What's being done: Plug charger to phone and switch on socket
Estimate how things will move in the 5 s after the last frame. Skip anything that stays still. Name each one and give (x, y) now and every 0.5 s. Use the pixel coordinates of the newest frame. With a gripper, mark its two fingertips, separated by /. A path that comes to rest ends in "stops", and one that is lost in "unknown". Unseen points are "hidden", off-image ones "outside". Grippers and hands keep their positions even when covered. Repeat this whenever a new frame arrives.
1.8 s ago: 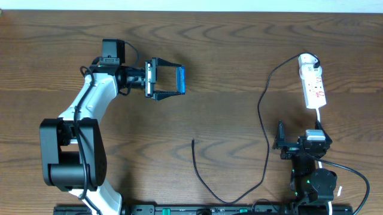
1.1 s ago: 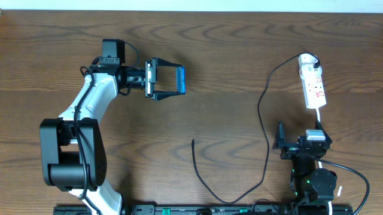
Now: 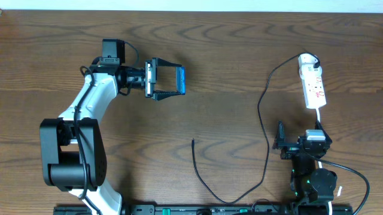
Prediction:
blue-screen smartphone: (181, 79) (180, 79) (178, 75) (177, 68) (177, 60) (175, 55) (171, 50) (190, 54) (207, 60) (218, 62) (227, 66)
robot's left gripper: (180, 91)/(181, 67) (180, 91)/(181, 67) (177, 88)/(179, 67) (176, 74)/(179, 55) (176, 68)/(179, 50) (176, 65)/(178, 47) (171, 58)/(174, 41) (190, 62)/(195, 44) (207, 69)/(214, 51) (217, 73)/(223, 54) (228, 77)/(234, 57)
robot's right gripper: (279, 122)/(313, 122) (279, 122)/(313, 122) (279, 122)/(313, 122) (279, 122)/(313, 122) (276, 123)/(306, 124) (282, 108)/(314, 109) (250, 86)/(274, 82) (221, 88)/(241, 77) (220, 87)/(240, 75) (220, 87)/(240, 75) (223, 86)/(244, 76)

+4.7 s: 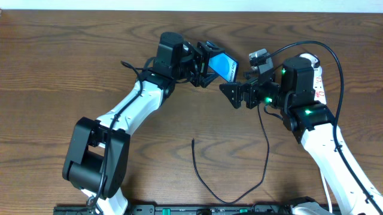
blue-screen smartphone: (221, 63) (232, 67) (234, 68) (236, 69) (236, 69) (236, 69) (236, 69) (237, 70) (237, 71) (252, 62) (267, 51)
robot's left gripper: (221, 72)/(227, 52) (232, 79)/(239, 60) (235, 82)/(241, 62) (238, 81)/(244, 60) (238, 81)/(244, 61) (238, 81)/(244, 61) (238, 81)/(244, 61) (238, 81)/(244, 61) (237, 81)/(244, 60) (238, 84)/(246, 59) (229, 66)/(235, 42)
robot's right gripper: (221, 87)/(241, 75) (224, 83)/(247, 75) (226, 80)/(250, 77) (225, 81)/(248, 79) (226, 83)/(248, 77) (229, 82)/(246, 77) (234, 81)/(241, 78) (236, 80)/(239, 79) (239, 79)/(239, 79) (253, 72)/(253, 72) (265, 60)/(265, 60)

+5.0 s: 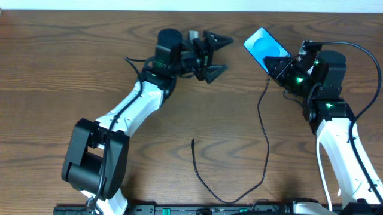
blue-screen smartphone: (267, 51) (254, 51) (240, 51) (229, 51) (229, 51) (228, 51) (228, 51) (225, 50) (212, 47) (194, 53) (179, 64)
robot's left gripper: (229, 66)/(235, 42) (219, 54)/(225, 32) (219, 42)/(224, 21) (220, 44)/(225, 22) (223, 42)/(226, 27) (224, 37)/(225, 33) (224, 36)/(224, 35) (224, 36)/(224, 35) (216, 33)/(216, 32) (193, 40)/(193, 39) (190, 51)/(190, 51)
robot's right gripper: (265, 60)/(265, 60) (244, 49)/(244, 49) (229, 52)/(229, 52) (223, 55)/(223, 55) (222, 56)/(222, 56) (221, 56)/(221, 56) (221, 56)/(221, 56) (221, 47)/(219, 64) (220, 43)/(220, 68) (217, 47)/(222, 66) (213, 69)/(226, 83)

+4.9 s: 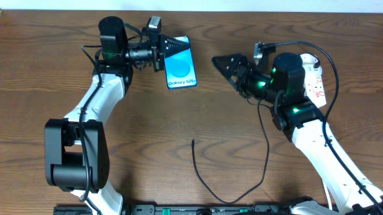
robot's right gripper: (213, 61)/(224, 76) (222, 95)/(242, 107) (236, 113)/(258, 124) (247, 99)/(278, 107) (255, 95)/(286, 102) (293, 94)/(319, 105) (306, 73)/(331, 81) (313, 65)/(338, 72) (303, 69)/(324, 76) (296, 69)/(317, 76) (294, 69)/(315, 76)

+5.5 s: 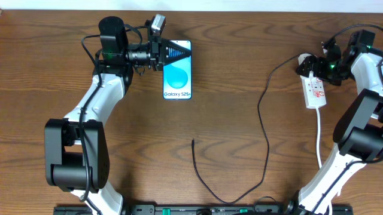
robot's right gripper: (293, 71)/(314, 78) (294, 74)/(314, 81) (294, 73)/(314, 80) (293, 71)/(312, 79) (294, 71)/(312, 79) (297, 76)/(319, 89) (318, 70)/(345, 84) (335, 59)/(369, 75) (318, 79)/(354, 92) (307, 101)/(341, 115) (306, 103)/(340, 116)

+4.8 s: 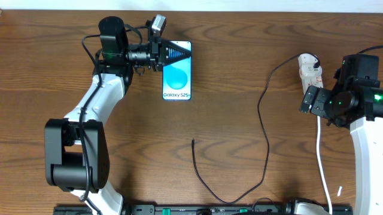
robot's right gripper: (306, 103)/(340, 116) (306, 103)/(340, 116) (306, 103)/(340, 116) (306, 102)/(340, 115) (303, 95)/(335, 107) (307, 79)/(336, 90) (293, 72)/(315, 80) (294, 69)/(316, 74) (294, 70)/(317, 75) (293, 74)/(316, 79) (293, 75)/(316, 80)

